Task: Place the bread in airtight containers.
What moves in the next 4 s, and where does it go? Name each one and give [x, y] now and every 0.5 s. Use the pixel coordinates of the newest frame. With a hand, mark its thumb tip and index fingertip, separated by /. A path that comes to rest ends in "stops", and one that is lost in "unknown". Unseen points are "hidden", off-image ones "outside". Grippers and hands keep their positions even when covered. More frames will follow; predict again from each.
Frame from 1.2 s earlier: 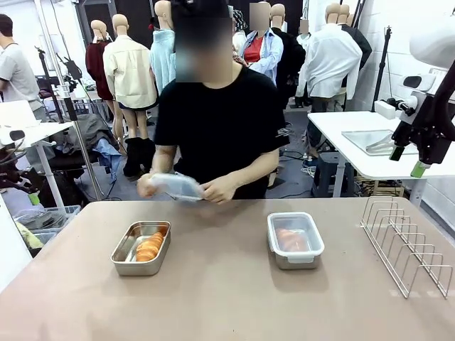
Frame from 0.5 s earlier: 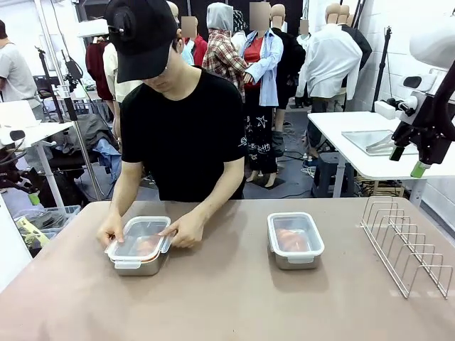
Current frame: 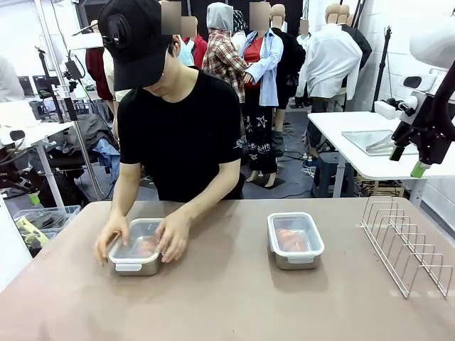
hand on the left: [125, 244]/[106, 259] [126, 242]/[117, 251] [134, 248]/[129, 261] [140, 256]/[131, 272] [156, 232]/[144, 241] [184, 211]/[173, 217] [209, 203]/[203, 210] [202, 204]/[199, 211] [199, 205]/[197, 212]
hand on the right: [156, 235]/[157, 251] [151, 239]/[141, 249] [147, 224]/[140, 236] [153, 220]/[146, 224] [171, 200]/[164, 204] [227, 192]/[226, 198] [292, 200]/[297, 208] [284, 202]/[289, 209] [283, 201]/[288, 208]

